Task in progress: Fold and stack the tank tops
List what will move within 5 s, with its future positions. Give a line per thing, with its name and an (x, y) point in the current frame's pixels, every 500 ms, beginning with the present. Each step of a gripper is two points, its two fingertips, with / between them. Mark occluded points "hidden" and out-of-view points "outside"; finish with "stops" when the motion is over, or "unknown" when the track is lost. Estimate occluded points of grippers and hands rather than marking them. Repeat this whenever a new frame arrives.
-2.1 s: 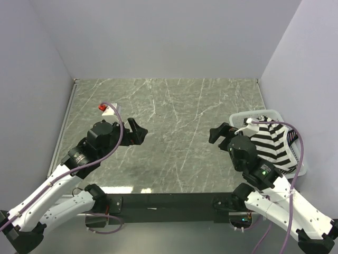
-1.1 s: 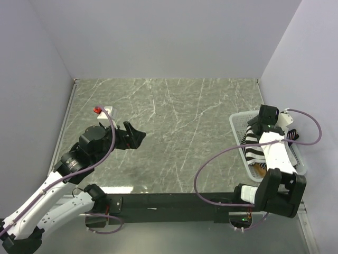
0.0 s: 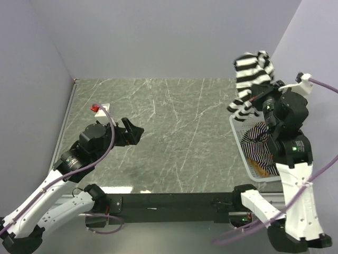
black and white wide-striped tank top: (252, 85) (189, 121) (175, 129) (174, 129) (172, 129) (169, 130) (167, 131) (167, 127) (165, 120) (162, 120) (159, 122)
robot's left gripper: (126, 129)/(143, 129) (122, 124)/(137, 120) (150, 150)/(160, 148) (168, 156)/(175, 153) (173, 151)/(173, 151) (145, 142)/(145, 142) (140, 145)/(140, 145) (140, 147)/(140, 147) (138, 151)/(138, 151) (134, 151)/(134, 151) (119, 144)/(119, 144)
robot's right gripper: (253, 84)/(253, 84) (183, 98)/(193, 101) (193, 132)/(202, 134) (191, 134)/(199, 136) (191, 135)/(199, 137) (193, 136)/(203, 138) (194, 143)/(202, 145) (197, 148)/(197, 148) (184, 78)/(184, 78) (180, 79)/(190, 82) (194, 126)/(201, 127)

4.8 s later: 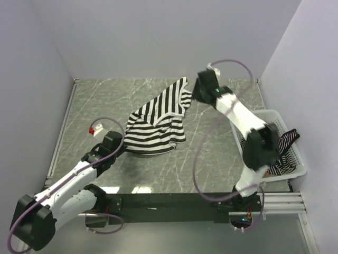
black and white wide-striped tank top: (159, 122) (158, 123) (157, 123) (157, 123) (160, 122) (176, 105) (161, 114) (153, 75) (158, 104) (165, 128) (167, 132)
robot's left gripper: (123, 144)/(123, 144) (120, 144)/(120, 144) (121, 144)/(121, 144) (121, 143)/(121, 143) (122, 135)/(122, 135) (95, 93)/(95, 93) (101, 80)/(101, 80) (104, 28)/(104, 28) (113, 111)/(113, 111) (121, 154)/(124, 149) (110, 117)/(113, 113)
robot's right gripper: (193, 97)/(202, 100) (186, 144)/(191, 145) (180, 141)/(186, 142) (179, 140)/(183, 140) (190, 133)/(190, 133) (239, 64)/(239, 64) (211, 56)/(211, 56) (204, 27)/(204, 27) (203, 121)/(203, 121) (202, 144)/(209, 147) (148, 157)/(153, 156)

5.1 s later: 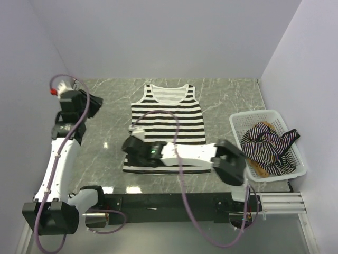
black and white wide-striped tank top: (167, 132) (167, 132) (167, 132) (168, 132) (171, 133) (172, 134) (165, 140) (164, 143) (167, 144) (170, 144) (173, 145)
robot's left gripper: (98, 103)/(102, 99) (86, 92)/(89, 88) (91, 98)/(94, 94) (115, 121)/(117, 118) (126, 125)/(130, 122) (130, 119)/(131, 118) (124, 119)/(124, 119) (121, 116)/(121, 116) (140, 109)/(140, 109) (154, 111)/(154, 111) (158, 112)/(158, 112)
robot's right gripper: (129, 160)/(133, 159) (119, 168)/(123, 166) (122, 170)/(125, 169) (148, 178)/(148, 178) (149, 181)/(149, 181) (149, 180)/(149, 180) (135, 184)/(135, 184) (134, 184)/(134, 184) (153, 183)/(153, 183) (167, 184)/(167, 184) (171, 183)/(171, 183)

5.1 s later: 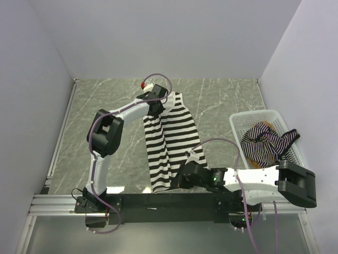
black and white wide-striped tank top: (173, 145) (174, 145) (173, 144) (163, 146) (161, 147) stops
robot's left gripper: (159, 112)/(159, 112) (154, 114)/(156, 113) (145, 118)/(145, 118) (137, 111)/(137, 111) (135, 95)/(140, 92) (167, 135)/(168, 135) (166, 153)/(166, 153) (165, 153)/(165, 153) (163, 154)/(163, 154) (161, 154)/(161, 154) (159, 156)/(159, 156)
robot's right gripper: (171, 183)/(171, 183) (173, 178)/(178, 178) (164, 180)/(168, 179) (139, 188)/(144, 185) (154, 151)/(163, 149) (189, 121)/(195, 123) (187, 119)/(190, 121) (191, 120)/(191, 120) (187, 122)/(193, 122) (187, 122)/(187, 122) (187, 119)/(187, 119)

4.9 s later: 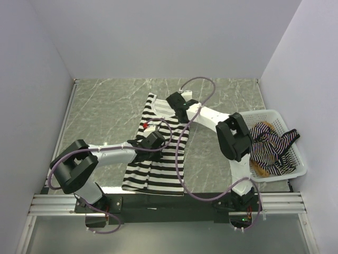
black and white wide-striped tank top: (159, 147) (158, 147) (159, 147) (159, 147) (159, 147) (161, 147) (163, 147) (165, 148) (167, 148) (160, 149) (158, 149)
robot's left gripper: (159, 156)/(159, 156) (159, 156)/(159, 156) (162, 158)/(162, 158) (174, 170)/(175, 170) (177, 180)/(179, 181) (181, 186)/(185, 187) (184, 193)/(188, 194) (187, 195)/(187, 195) (184, 190)/(184, 190) (161, 188)/(161, 188) (151, 187)/(151, 187)
robot's right gripper: (188, 121)/(188, 121) (179, 123)/(185, 122) (196, 120)/(201, 121) (187, 122)/(192, 124) (190, 122)/(190, 122) (197, 124)/(197, 124) (199, 125)/(199, 125) (201, 126)/(201, 126) (202, 125)/(202, 125) (180, 117)/(180, 117) (172, 119)/(172, 119)

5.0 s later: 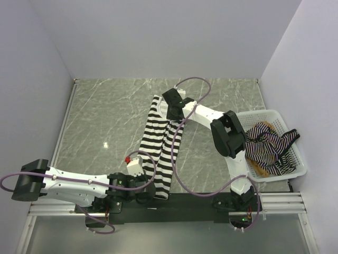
black and white wide-striped tank top: (158, 149) (157, 149) (157, 149) (157, 149) (157, 149) (160, 144) (166, 130) stops
robot's left gripper: (151, 187)/(151, 187) (149, 188)/(149, 188) (147, 186)/(152, 185) (143, 133)/(148, 130) (149, 111)/(154, 110) (151, 111)/(153, 111) (149, 97)/(152, 96) (141, 93)/(145, 91) (142, 161)/(148, 158) (140, 170)/(146, 167) (143, 170)/(149, 167)
robot's right gripper: (172, 119)/(172, 119) (169, 118)/(169, 118) (163, 118)/(169, 118) (180, 109)/(185, 110) (182, 116)/(186, 117) (184, 113)/(184, 113) (182, 93)/(185, 93) (189, 100)/(198, 103) (186, 160)/(194, 161) (181, 166)/(189, 168) (182, 170)/(182, 170)

